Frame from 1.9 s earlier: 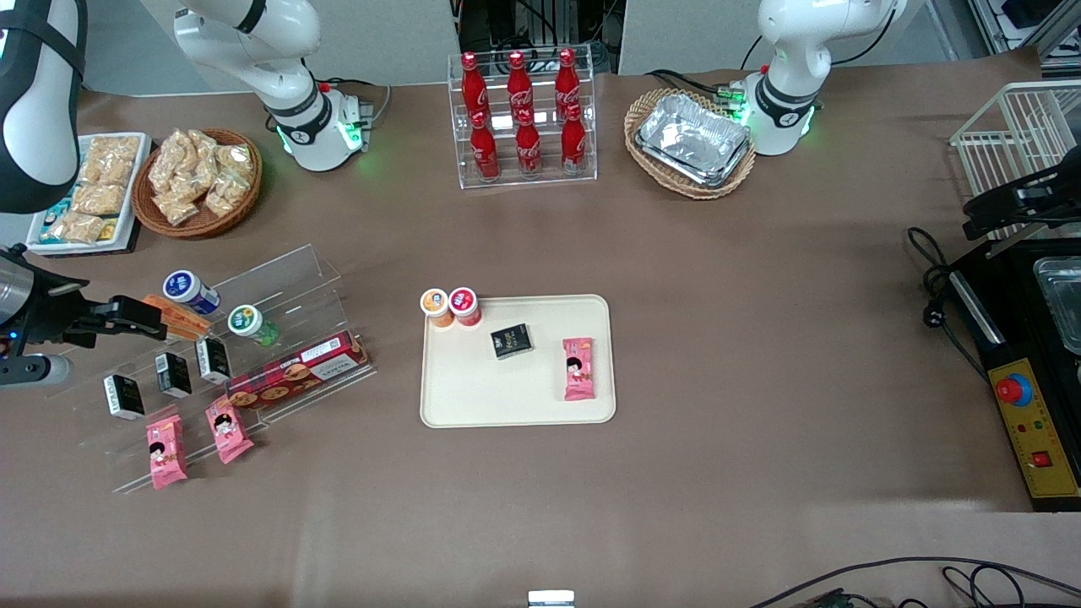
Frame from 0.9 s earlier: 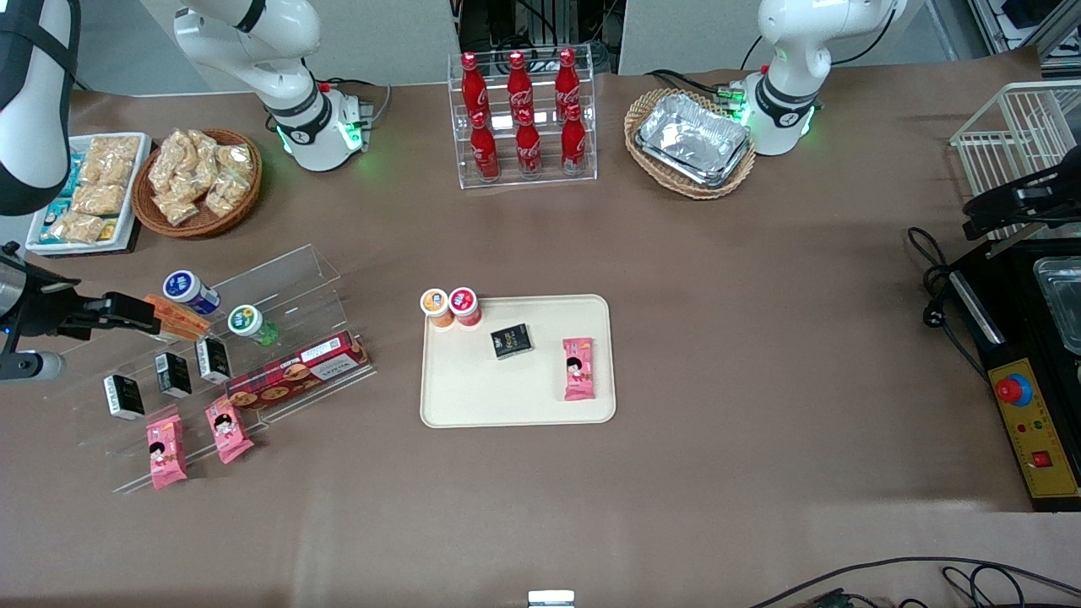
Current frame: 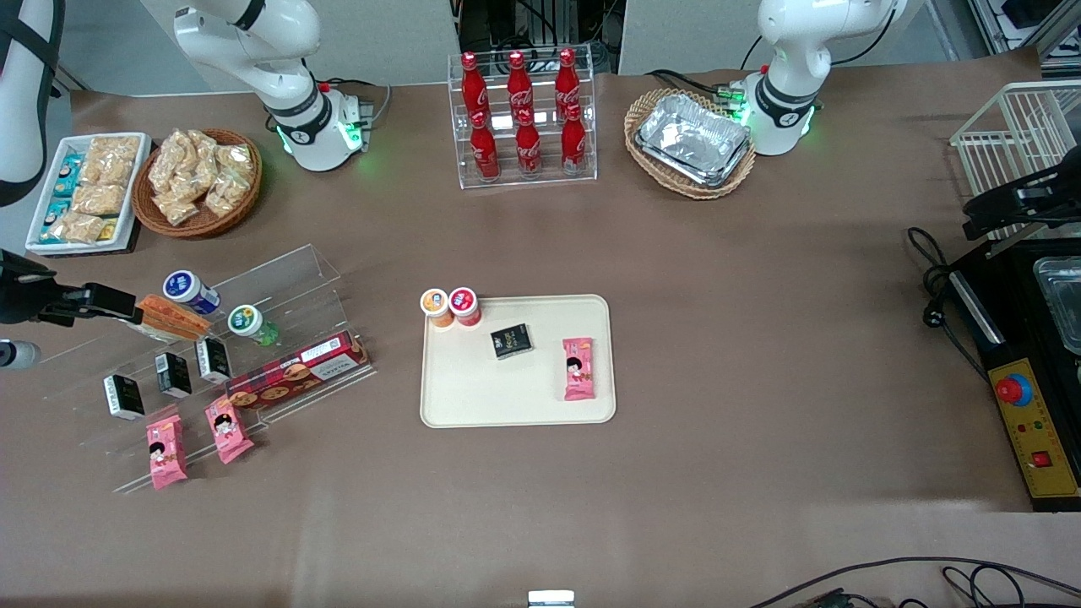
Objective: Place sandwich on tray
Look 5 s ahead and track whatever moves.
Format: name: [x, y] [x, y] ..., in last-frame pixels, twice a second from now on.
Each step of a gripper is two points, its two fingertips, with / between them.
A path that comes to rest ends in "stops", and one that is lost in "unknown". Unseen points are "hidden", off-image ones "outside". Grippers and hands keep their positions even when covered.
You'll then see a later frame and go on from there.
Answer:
gripper: [78, 320]/[140, 318] [66, 304]/[120, 322] [51, 273]/[86, 314] [53, 265]/[65, 317] [88, 272]/[85, 325] [118, 277]/[107, 329] [135, 283]/[123, 333] [151, 286]/[138, 334] [158, 292]/[143, 338] [160, 300]/[150, 333] [159, 310]/[154, 326]

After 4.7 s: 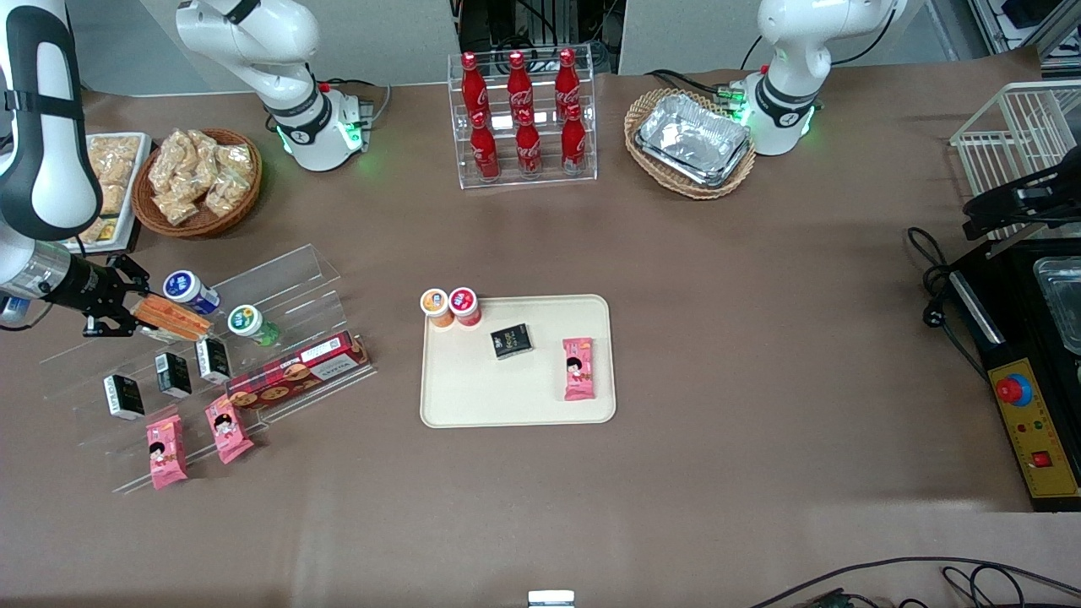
wrapped triangular sandwich: [167, 319] [159, 324] [138, 330] [123, 343] [124, 357] [196, 371] [301, 371] [401, 377] [449, 387] [472, 390] [490, 392]
gripper: [160, 305]/[153, 330] [150, 314]/[146, 330] [127, 316]/[122, 336] [111, 327]/[113, 346] [112, 336]/[122, 350] [174, 348]/[195, 347] [279, 345]/[300, 334] [375, 349]/[391, 332] [421, 372]/[429, 353] [449, 383]/[453, 364] [474, 390]/[476, 373]

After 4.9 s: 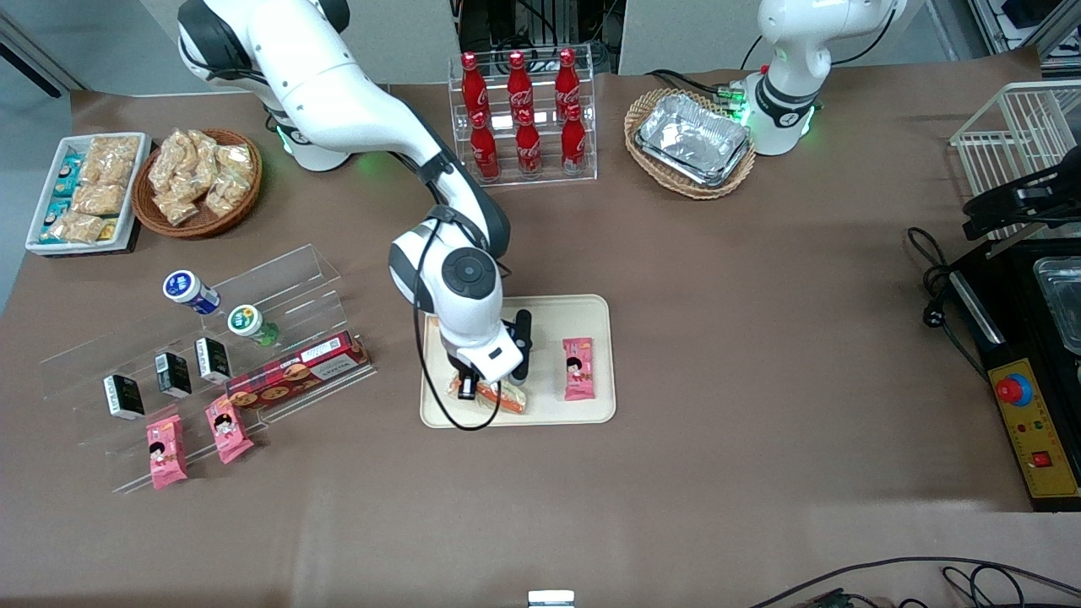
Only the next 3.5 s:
gripper: [472, 391]/[474, 374] [478, 389]/[479, 370] [475, 398]/[485, 354] [425, 424]/[445, 377] [338, 433]/[374, 383] [244, 408]/[300, 372] [131, 377]/[190, 357] [70, 353]/[134, 337]

